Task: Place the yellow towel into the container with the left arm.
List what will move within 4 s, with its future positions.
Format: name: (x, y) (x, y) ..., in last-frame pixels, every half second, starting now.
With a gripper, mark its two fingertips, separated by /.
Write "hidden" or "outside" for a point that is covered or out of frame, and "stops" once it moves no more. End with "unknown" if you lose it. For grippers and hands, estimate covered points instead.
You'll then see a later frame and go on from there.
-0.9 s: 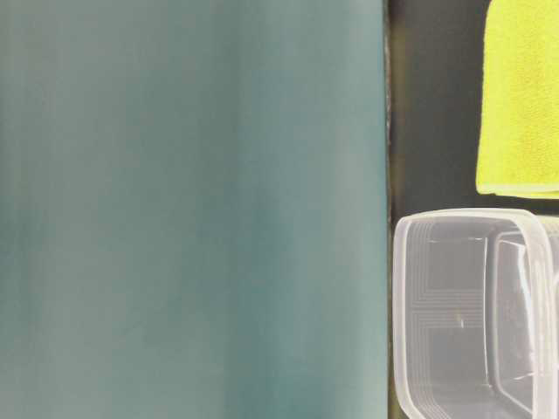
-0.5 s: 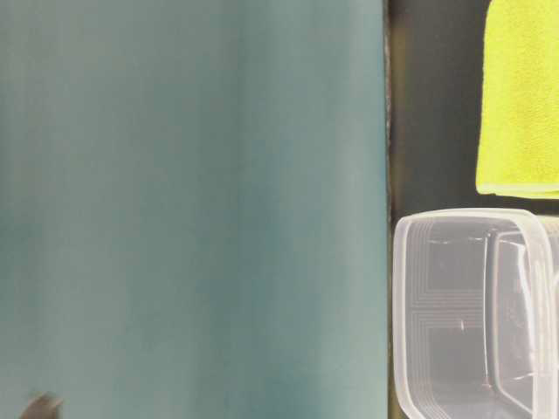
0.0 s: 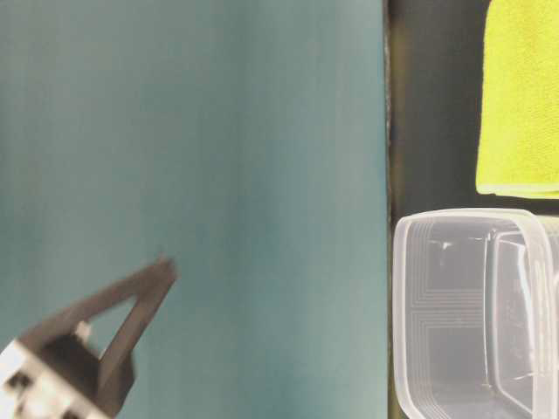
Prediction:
yellow towel: (527, 94) (527, 94) (527, 94) (485, 136) (414, 208) (344, 279) (338, 312) (373, 316) (514, 316)
black robot gripper: (174, 270)/(166, 260) (262, 142)/(258, 131) (472, 102)/(471, 93) (505, 135)/(503, 127) (414, 220)/(407, 212) (323, 304)/(312, 297) (312, 342)/(298, 335) (347, 348)/(331, 341) (300, 353)/(286, 330)

